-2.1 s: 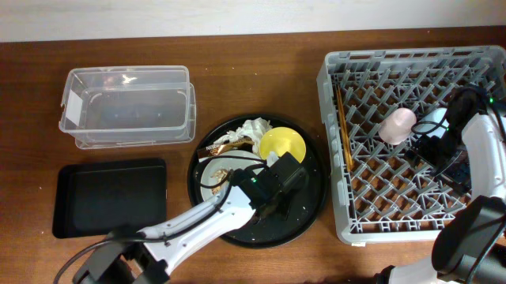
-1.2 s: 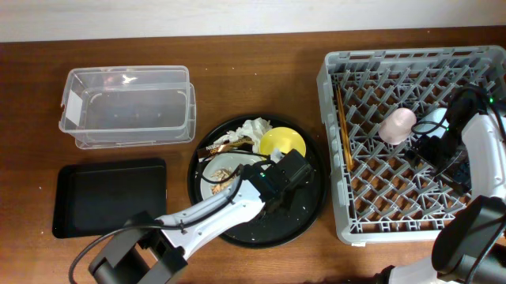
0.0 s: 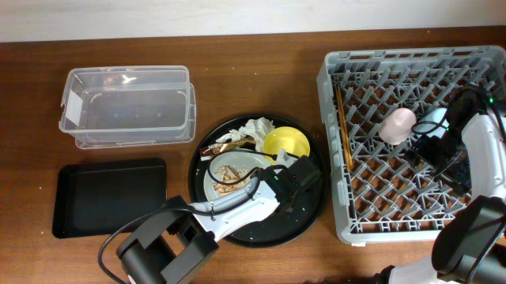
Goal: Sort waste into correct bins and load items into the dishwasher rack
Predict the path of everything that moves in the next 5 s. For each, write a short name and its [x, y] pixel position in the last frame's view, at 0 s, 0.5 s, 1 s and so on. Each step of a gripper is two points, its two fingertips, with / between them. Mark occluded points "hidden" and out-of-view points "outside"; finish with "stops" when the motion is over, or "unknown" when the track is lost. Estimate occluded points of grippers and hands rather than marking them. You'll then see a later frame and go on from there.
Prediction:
light grey plate: [239, 182] [233, 185] [229, 185] [182, 177] [142, 174] [112, 178] [108, 181] [109, 180] [109, 182] [110, 180] [118, 188]
food scraps: [231, 180] [224, 184] [219, 185] [177, 185] [138, 186] [103, 191] [99, 199] [100, 204] stops
robot's left gripper: [275, 190]/[275, 190] [268, 196]/[268, 196] [266, 194]/[266, 194] [219, 163]/[219, 163] [162, 148]/[162, 148] [126, 144]/[126, 144] [120, 145]/[120, 145] [105, 143]/[105, 143] [96, 153]/[96, 153] [91, 146]/[91, 146] [104, 160]/[104, 160]

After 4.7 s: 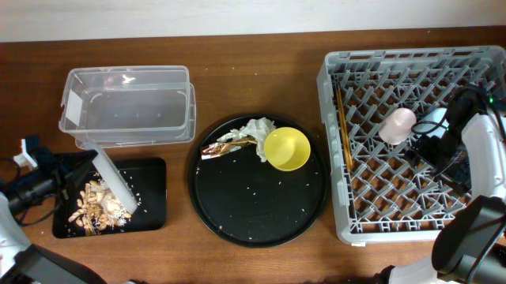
light grey plate: [111, 178] [123, 194] [203, 195] [247, 197] [250, 199] stops
large crumpled white napkin: [258, 134] [258, 134] [258, 134] [258, 134] hidden hidden [258, 136] [255, 136] [244, 116] [141, 115] [136, 125]
gold foil wrapper: [227, 148] [227, 148] [227, 148] [227, 148] hidden hidden [227, 148] [224, 155] stops
robot's left gripper: [98, 153]/[98, 153] [114, 167]/[114, 167] [234, 188]/[234, 188] [284, 201]/[284, 201] [265, 198]/[294, 205] [238, 120]/[273, 114] [237, 126]/[266, 126] [250, 132]/[250, 132] [235, 104]/[235, 104] [104, 103]/[135, 77] [228, 110]/[266, 110]

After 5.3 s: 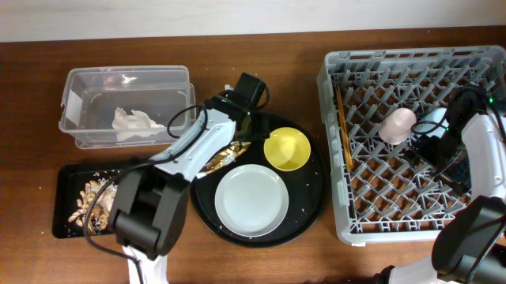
small white napkin scrap: hidden hidden [206, 101] hidden [109, 114] stops
gold foil wrapper: [223, 159] [223, 159] [223, 159] [223, 159] [223, 159] [223, 159] [223, 160] [224, 158] [200, 140] [134, 108] [133, 103]
robot's left gripper: [230, 134]/[262, 129] [237, 137]/[243, 135] [211, 98]/[212, 98] [114, 108]/[141, 79] [195, 118]/[233, 118] [218, 140]/[248, 156] [228, 145]/[243, 155] [234, 151]/[239, 154] [212, 98]/[212, 98] [106, 91]/[135, 64] [54, 106]/[84, 69]

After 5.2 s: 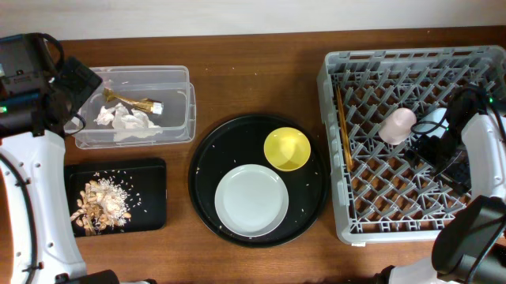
yellow bowl: [287, 149] [287, 149] [287, 149] [287, 149] hidden hidden hidden hidden [428, 121] [452, 127] [477, 133]
robot's right gripper: [414, 167]/[449, 193] [404, 155]/[437, 180] [328, 144]/[369, 145] [226, 199]/[250, 190] [252, 149]/[268, 146] [253, 151]/[269, 148] [263, 150]/[268, 149] [269, 119]/[270, 119] [456, 109]/[457, 110] [488, 101]/[488, 101] [481, 113]/[481, 113]

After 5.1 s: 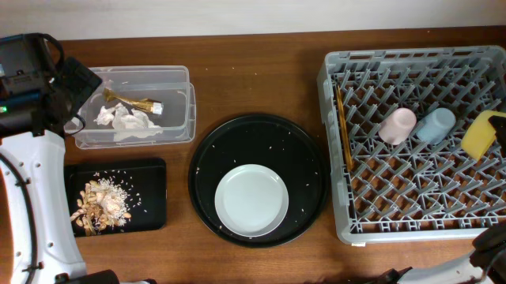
yellow bowl: [483, 135] [481, 143] [480, 155] [480, 159] [480, 164] [481, 169] [481, 169] [479, 173] stops
robot's right gripper: [490, 119]/[490, 119] [473, 125]/[473, 125] [503, 150]/[502, 162] outside [487, 146]/[487, 146] [487, 163]/[487, 163] [495, 164]/[495, 164] [488, 185]/[488, 185] [409, 102]/[437, 119] [264, 170]/[283, 163] [263, 179]/[280, 173]

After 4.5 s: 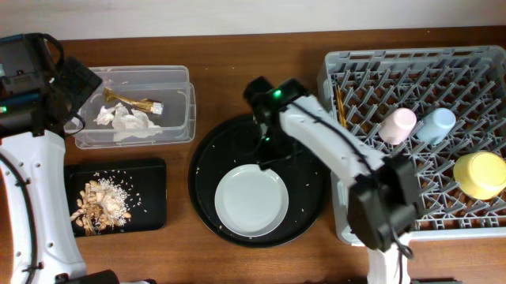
light grey plate: [251, 200] [251, 200] [280, 145] [318, 95] [375, 73] [365, 78] [362, 83] [350, 82] stops
robot's right gripper: [264, 170]/[283, 163] [263, 179]/[280, 173] [281, 171]/[281, 171] [374, 89]/[375, 89] [414, 74]/[414, 74] [400, 80]/[400, 80] [378, 78]/[387, 78] [368, 106]/[405, 113] [373, 217]/[422, 224] [376, 198]/[416, 211] [355, 169]/[387, 171]

